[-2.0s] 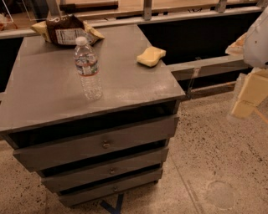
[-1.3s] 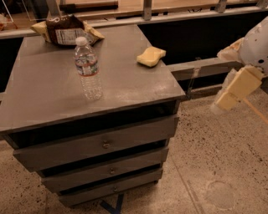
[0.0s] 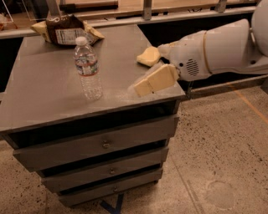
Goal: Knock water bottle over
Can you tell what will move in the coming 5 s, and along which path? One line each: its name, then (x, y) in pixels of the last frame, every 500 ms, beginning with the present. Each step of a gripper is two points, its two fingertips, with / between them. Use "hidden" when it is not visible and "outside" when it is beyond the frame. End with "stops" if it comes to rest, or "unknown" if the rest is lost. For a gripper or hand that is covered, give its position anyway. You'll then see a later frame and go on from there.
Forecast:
robot gripper with yellow fingers: (130, 93)/(158, 48) (128, 93)/(157, 48) (125, 93)/(156, 48) (120, 93)/(152, 48) (111, 94)/(143, 50) (102, 95)/(134, 52) (92, 96)/(122, 53) (83, 93)/(113, 52) (77, 89)/(107, 50) (77, 83)/(100, 52) (76, 76)/(93, 53)

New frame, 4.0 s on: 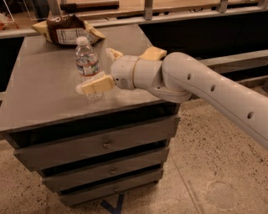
clear plastic water bottle: (88, 70) (88, 68) (88, 65) (90, 60) (93, 50) (95, 40) (91, 37) (87, 45) (86, 54) (86, 64) (86, 74)
robot gripper with yellow fingers: (77, 89)/(107, 50) (77, 83)/(100, 52) (76, 76)/(93, 53) (77, 68)/(90, 50) (81, 58)/(93, 39) (84, 51)/(93, 28) (85, 51)/(87, 23) (85, 59)/(81, 32) (86, 68)/(78, 43) (87, 78)/(76, 54) (88, 88)/(76, 64)

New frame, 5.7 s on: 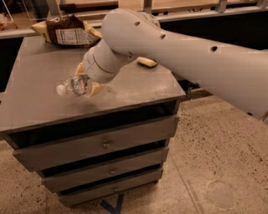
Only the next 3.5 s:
clear plastic water bottle: (86, 83) (85, 83) (84, 83) (83, 81) (76, 79) (67, 74) (61, 65) (54, 53)
robot gripper with yellow fingers: (88, 97)/(75, 74) (88, 98)/(75, 74) (87, 97)/(74, 73) (85, 96)/(73, 71) (91, 104)/(71, 63) (97, 110)/(70, 55) (97, 109)/(71, 53) (96, 99)/(76, 42)

